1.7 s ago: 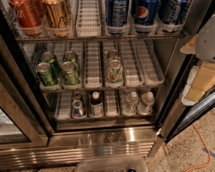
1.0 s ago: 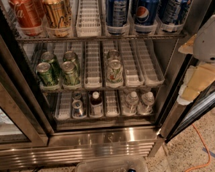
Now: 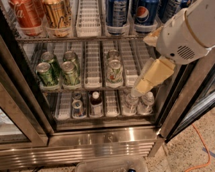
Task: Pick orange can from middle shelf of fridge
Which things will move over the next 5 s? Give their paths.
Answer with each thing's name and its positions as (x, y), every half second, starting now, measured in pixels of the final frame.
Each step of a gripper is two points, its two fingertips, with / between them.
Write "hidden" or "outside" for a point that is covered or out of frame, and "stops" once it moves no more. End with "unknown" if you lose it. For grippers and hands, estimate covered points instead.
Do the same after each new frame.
robot gripper with yellow fingers: (134, 94)/(144, 40) (121, 89)/(135, 38) (107, 84)/(127, 37) (87, 74)/(114, 32) (72, 67)/(103, 25) (58, 61)/(92, 19) (45, 55)/(82, 12) (41, 53)/(79, 13) (34, 50)/(77, 14) (30, 46)/(76, 14) (28, 42)/(75, 14)

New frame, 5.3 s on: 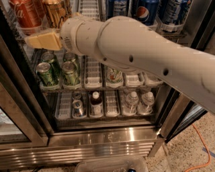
orange LaCroix can: (57, 17) (57, 17) (57, 17) (57, 17) (57, 17) (57, 17) (57, 17) (57, 17) (57, 16) (55, 14) (53, 9)
robot gripper with yellow fingers: (26, 40)/(74, 13) (25, 36)/(74, 11) (31, 32)/(73, 11) (36, 27)/(72, 11) (41, 22)/(72, 9) (39, 21)/(71, 8) (38, 19)/(69, 7) (39, 18)/(66, 8) (41, 16)/(66, 8) (39, 14)/(64, 6) (36, 9)/(62, 0)

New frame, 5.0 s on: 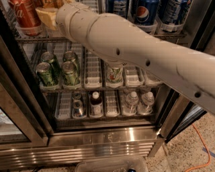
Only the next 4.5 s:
orange LaCroix can: (53, 9) (53, 7) (53, 5) (52, 4) (50, 3) (50, 5) (52, 12) (54, 20) (59, 27) (65, 35)
robot gripper with yellow fingers: (36, 9)/(62, 0) (36, 7)/(62, 0) (36, 6)/(63, 0) (34, 4)/(61, 0) (32, 4)/(60, 0) (33, 7)/(60, 1) (36, 16)/(62, 2) (39, 28)/(65, 9) (46, 38)/(70, 16) (53, 46)/(76, 24)

